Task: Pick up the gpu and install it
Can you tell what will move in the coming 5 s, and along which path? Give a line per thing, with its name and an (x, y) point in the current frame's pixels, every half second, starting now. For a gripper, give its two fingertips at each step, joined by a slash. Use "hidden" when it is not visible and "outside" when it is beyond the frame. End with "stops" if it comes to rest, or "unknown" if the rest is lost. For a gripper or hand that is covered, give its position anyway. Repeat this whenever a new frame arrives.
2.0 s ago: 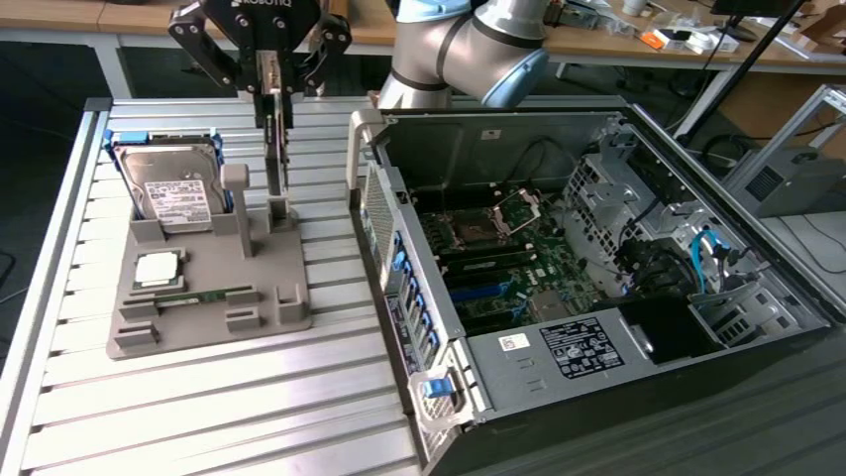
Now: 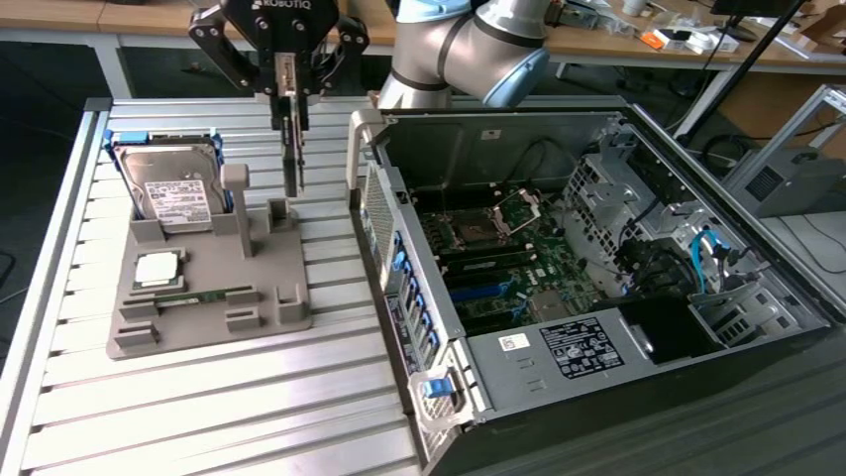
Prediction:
graphics card: (292, 144) (296, 144) (299, 144) (303, 144) (306, 144) (307, 145) stops
gripper: (300, 122)/(280, 122) (302, 122)/(282, 122) (303, 122)/(283, 122) (312, 123)/(292, 123) (313, 123)/(294, 124) stops

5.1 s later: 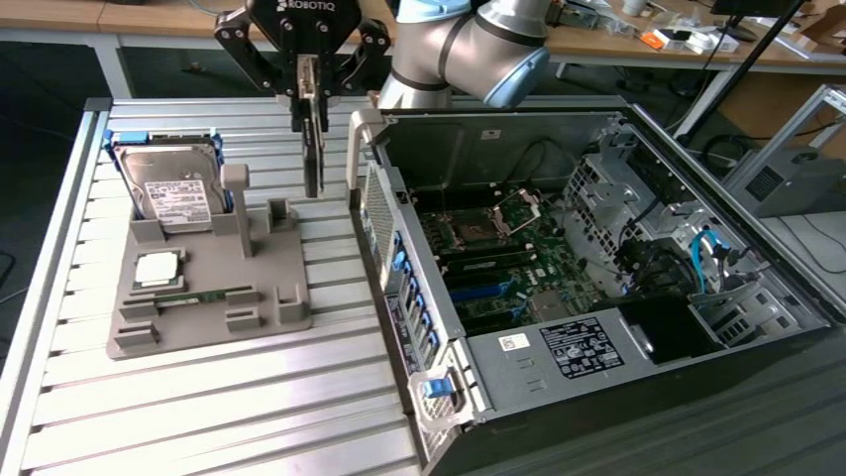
graphics card: (313, 145) (315, 145) (316, 145) (317, 145) (319, 145) (321, 145) (324, 145) (325, 145) stops

